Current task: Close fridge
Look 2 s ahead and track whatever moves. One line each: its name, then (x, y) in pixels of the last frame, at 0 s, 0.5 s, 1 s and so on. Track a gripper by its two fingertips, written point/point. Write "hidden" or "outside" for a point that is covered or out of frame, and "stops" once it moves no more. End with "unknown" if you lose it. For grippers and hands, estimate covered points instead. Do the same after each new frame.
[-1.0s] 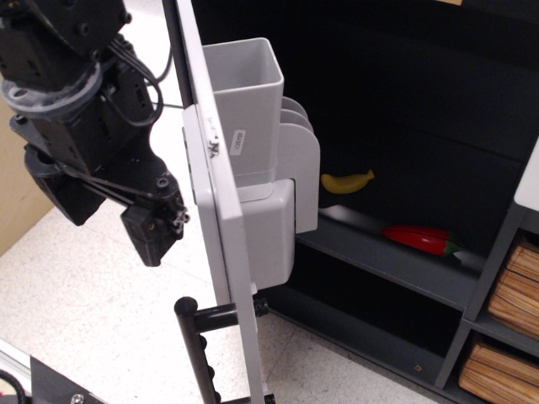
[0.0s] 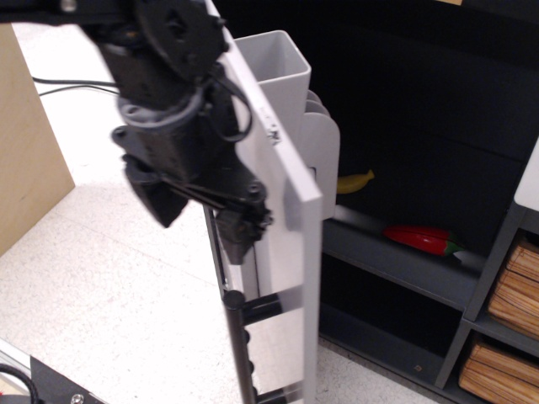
grey fridge door with black handle: (269, 207) (313, 201) (339, 185) (344, 174) (347, 168)
black robot gripper: (166, 226)/(237, 263) (257, 182)/(324, 210) (310, 151)/(375, 171) (331, 146)/(395, 168) (333, 143)/(395, 165)

